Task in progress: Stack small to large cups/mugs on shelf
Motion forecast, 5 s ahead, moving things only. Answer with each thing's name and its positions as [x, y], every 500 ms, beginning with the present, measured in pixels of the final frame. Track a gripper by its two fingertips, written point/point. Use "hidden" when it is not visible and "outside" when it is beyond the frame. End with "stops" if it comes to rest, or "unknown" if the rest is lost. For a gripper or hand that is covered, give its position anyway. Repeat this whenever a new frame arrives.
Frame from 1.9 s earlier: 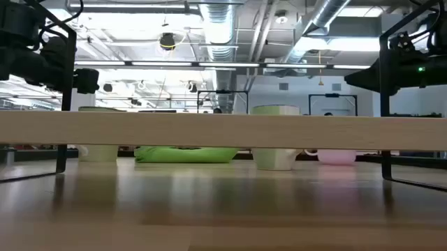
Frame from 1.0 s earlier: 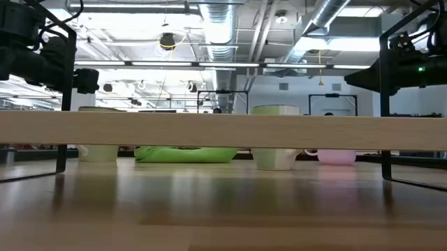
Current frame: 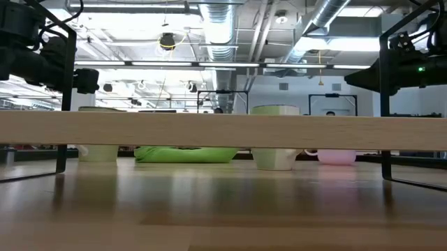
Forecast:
left gripper: [98, 88]/[92, 91] [98, 88]/[92, 91] [98, 88]/[92, 91] [98, 88]/[92, 91] [98, 88]/[92, 91] [97, 88]/[92, 91] [96, 88]/[92, 91] [96, 87]/[92, 89] [96, 86]/[92, 89] [102, 84]/[98, 86] [116, 61]/[109, 69]

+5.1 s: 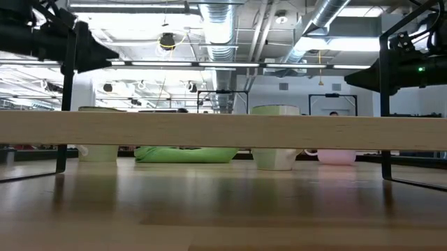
left gripper: [119, 56]/[112, 65] [126, 63]/[116, 71] [107, 82]/[93, 86] [98, 99]/[82, 101] [96, 117]/[79, 117] [95, 122]/[81, 122] [95, 125]/[85, 125] [95, 127]/[88, 126] [95, 128]/[90, 127] [96, 129]/[91, 128] [98, 128]/[95, 128]

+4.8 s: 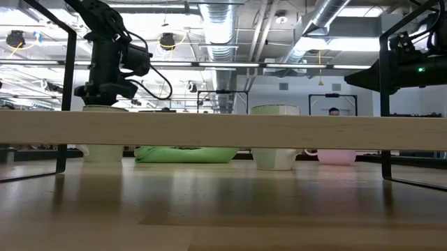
light green mug with white handle: [103, 134] [110, 134] [137, 94] [153, 51] [161, 35] [148, 30] [127, 37] [119, 40] [114, 39] [109, 36] [104, 36]
left gripper: [96, 129]/[92, 128] [103, 127]/[99, 127] [129, 88]/[125, 88] [143, 40]/[139, 40] [148, 14]/[144, 14] outside outside outside outside outside outside

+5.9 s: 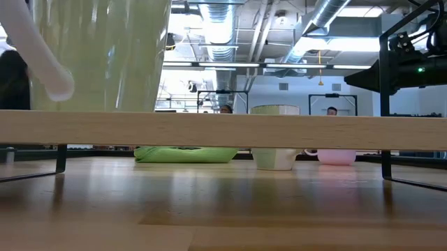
right gripper: [344, 77]/[347, 82] [344, 77]/[347, 82] [344, 77]/[347, 82] [344, 77]/[347, 82] [344, 77]/[347, 82] [345, 70]/[347, 76] [345, 64]/[347, 70] [345, 64]/[347, 71] [345, 66]/[347, 73] [345, 69]/[346, 76] [344, 72]/[346, 79]

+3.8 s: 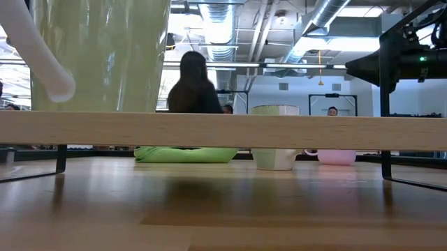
right gripper: [345, 65]/[347, 72] [345, 68]/[347, 75] [345, 71]/[346, 78] [344, 74]/[346, 81] [346, 48]/[344, 57] [322, 48]/[322, 54] [287, 67]/[288, 65] [263, 80]/[261, 76] [270, 104]/[261, 106] [263, 111]/[255, 109] [258, 112]/[252, 108]

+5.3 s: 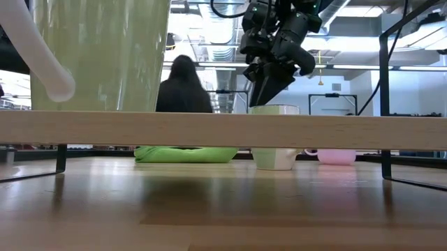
green and white striped faceted mug: [275, 137] [275, 137] [275, 137] [275, 137] [275, 137] [275, 137] [274, 137] [272, 133] [261, 77] [272, 40] [277, 38]
right gripper: [256, 112]/[250, 108] [262, 122]/[255, 119] [267, 130]/[260, 128] [266, 131]/[261, 129] [266, 127]/[262, 126] [266, 128]/[263, 126] [266, 126]/[263, 125] [267, 122]/[263, 121] [261, 62]/[258, 61] [270, 15]/[265, 15] [275, 6]/[271, 6]

